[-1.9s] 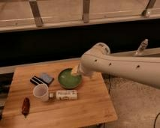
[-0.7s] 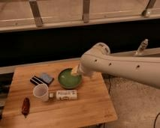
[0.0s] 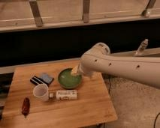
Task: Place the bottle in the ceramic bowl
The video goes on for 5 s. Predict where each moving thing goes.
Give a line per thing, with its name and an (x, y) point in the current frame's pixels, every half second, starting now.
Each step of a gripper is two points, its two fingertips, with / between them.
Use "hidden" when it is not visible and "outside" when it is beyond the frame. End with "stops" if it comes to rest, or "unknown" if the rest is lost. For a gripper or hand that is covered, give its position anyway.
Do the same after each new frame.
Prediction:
robot's right gripper: (73, 75)/(90, 77) (72, 75)/(89, 76) (68, 78)/(84, 75) (63, 81)/(78, 76) (61, 84)/(74, 77) (60, 87)/(74, 80) (61, 92)/(74, 86) (61, 95)/(72, 87) (61, 95)/(72, 87) (62, 95)/(73, 88) (63, 95)/(73, 88)

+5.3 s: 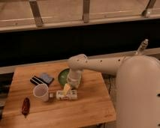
clear bottle with white label: (64, 95) (64, 96) (64, 96) (65, 96) (65, 97) (64, 97) (64, 98) (63, 97) (66, 96) (71, 93) (76, 86)
green ceramic bowl: (70, 79) (68, 78) (66, 78) (66, 77) stops
robot's right gripper: (65, 95)/(75, 88) (66, 96)/(75, 88) (65, 97)/(74, 89) (65, 100)/(75, 92) (63, 102)/(73, 94) (65, 101)/(70, 96) (66, 99)/(67, 99) (65, 99)/(66, 98) (67, 96)/(67, 96) (72, 92)/(73, 92) (78, 84)/(79, 84)

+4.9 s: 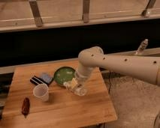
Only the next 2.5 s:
clear bottle with white label: (76, 89) (76, 76) (70, 73) (70, 73) (73, 76) (72, 77)
robot's right gripper: (77, 86)/(78, 86) (77, 74)/(78, 74) (71, 72)/(73, 70) (67, 74)/(76, 68) (65, 74)/(78, 67) (65, 74)/(78, 67)

